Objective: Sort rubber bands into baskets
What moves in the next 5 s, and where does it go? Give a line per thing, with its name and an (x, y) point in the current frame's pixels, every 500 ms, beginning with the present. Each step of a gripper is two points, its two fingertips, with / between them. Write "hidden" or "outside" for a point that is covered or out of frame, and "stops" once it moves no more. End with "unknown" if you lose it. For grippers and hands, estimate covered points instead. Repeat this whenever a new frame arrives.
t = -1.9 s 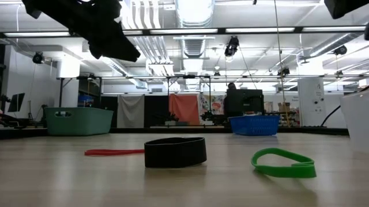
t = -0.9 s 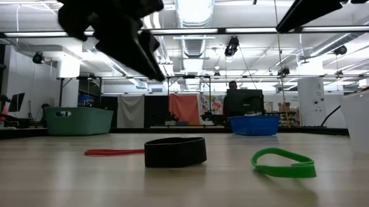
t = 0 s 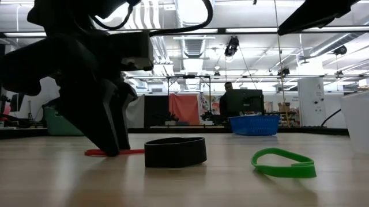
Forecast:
thin red rubber band: (118, 152) (118, 149) (117, 148) (137, 129) (144, 106) (149, 92) hidden hidden hidden hidden hidden
robot's left gripper: (124, 153)/(115, 157) (120, 170)/(119, 171) (121, 149)/(121, 149) (136, 122)/(136, 122) (139, 93)/(139, 93) (120, 17)/(120, 17) outside outside outside outside outside
robot's right gripper: (280, 29)/(279, 32) (278, 35)/(277, 36) stops

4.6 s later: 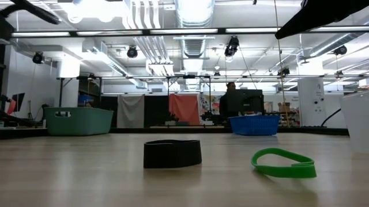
wide black rubber band: (172, 154) (172, 154) (172, 154) (172, 154) (172, 154) (170, 151) (167, 148) (166, 147) (166, 148) (144, 119) (111, 95)
robot's left gripper: outside outside (122, 11)/(118, 7) (175, 72)/(174, 66) (175, 113)/(175, 109) (181, 132)/(182, 129) (174, 144)/(173, 141) (174, 143)/(174, 141) (170, 145)/(170, 145) (158, 126)/(158, 126) (112, 81)/(112, 81)

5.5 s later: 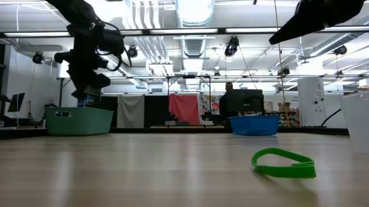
green rubber band: (284, 163) (284, 163) (284, 163) (284, 163) (284, 163) (284, 163) (284, 163) (288, 145) (303, 71) hidden hidden
robot's left gripper: (80, 91)/(81, 91) (88, 95)/(93, 99) (123, 68)/(125, 68) (128, 39)/(129, 40) (134, 38)/(136, 40) (134, 38)/(136, 40) (133, 40)/(136, 40) (130, 46)/(132, 45) (129, 49)/(130, 47) (131, 46)/(133, 42) (141, 32)/(144, 27)
robot's right gripper: (271, 41)/(271, 41) (271, 41)/(270, 41) (261, 33)/(262, 33) (246, 26)/(246, 26) (256, 68)/(255, 68) (264, 125)/(262, 125) (277, 146)/(262, 142) (276, 166)/(272, 163) (299, 71)/(299, 71) outside (360, 26)/(351, 34)

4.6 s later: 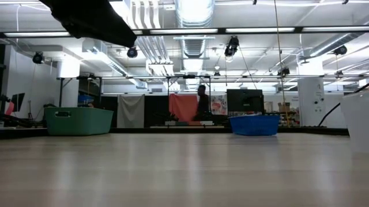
robot's left gripper: (132, 44)/(134, 40) (152, 15)/(154, 8) outside (110, 0)/outside (89, 10)/(86, 4) (88, 41)/(85, 38) (94, 55)/(92, 53) (95, 59)/(93, 57) (95, 60)/(93, 58) (96, 61)/(93, 59) (96, 63)/(94, 62)
robot's right gripper: outside (331, 5)/(322, 15) outside outside outside (304, 0)/(300, 5) outside outside outside (285, 61)/(285, 62) (284, 63)/(283, 65)

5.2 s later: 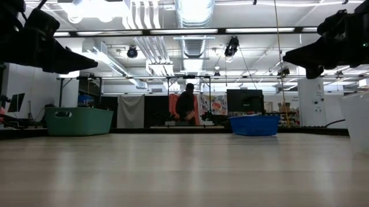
robot's right gripper: (286, 63)/(285, 65) (289, 62)/(287, 63) (289, 56)/(287, 57) (292, 55)/(290, 56) stops

